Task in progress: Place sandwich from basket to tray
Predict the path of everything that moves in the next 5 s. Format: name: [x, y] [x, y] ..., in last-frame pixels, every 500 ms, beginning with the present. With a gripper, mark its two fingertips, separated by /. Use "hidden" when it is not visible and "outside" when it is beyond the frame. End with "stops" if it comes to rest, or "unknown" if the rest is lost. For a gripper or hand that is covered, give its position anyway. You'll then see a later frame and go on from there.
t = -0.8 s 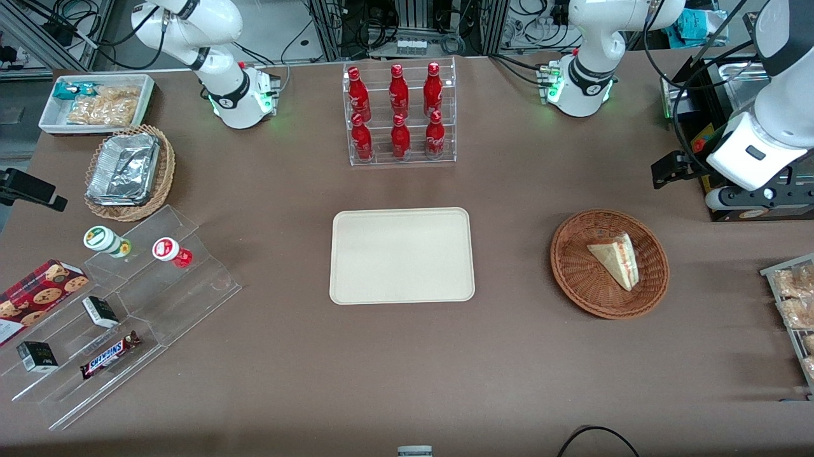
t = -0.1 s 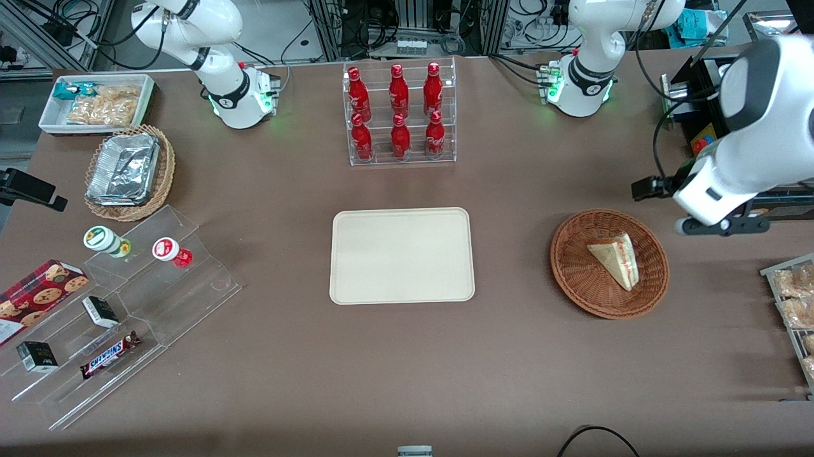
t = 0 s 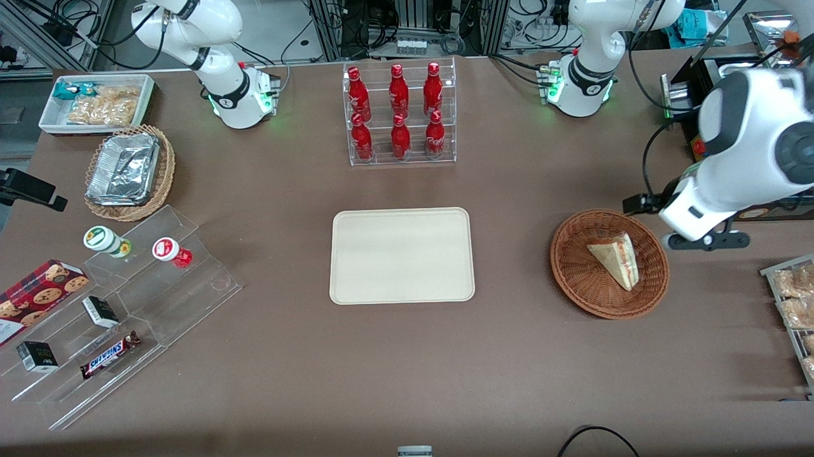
wedge sandwich: [617, 259] [617, 259] [617, 259] [617, 259] [581, 257] [522, 254] [464, 251] [419, 252] [403, 254] stops
gripper: [629, 211]/[674, 210] [616, 234]/[652, 227] [614, 247]/[642, 227] [605, 259]/[627, 240] [611, 248]/[616, 244] [549, 235]/[555, 233] [457, 232]/[462, 231] [402, 233]/[408, 232] [401, 246]/[406, 245] [397, 242]/[402, 241] [384, 243]/[411, 237]

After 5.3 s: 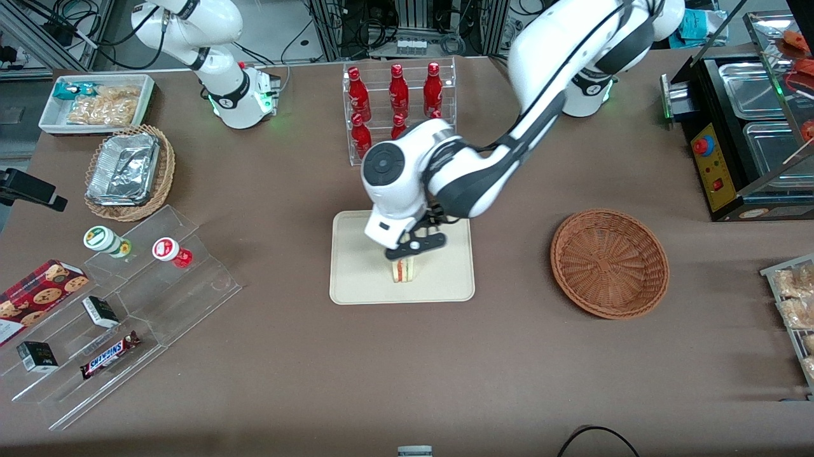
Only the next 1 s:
gripper: [399, 239]/[434, 228] [473, 246]/[511, 233] [543, 215]/[586, 207]

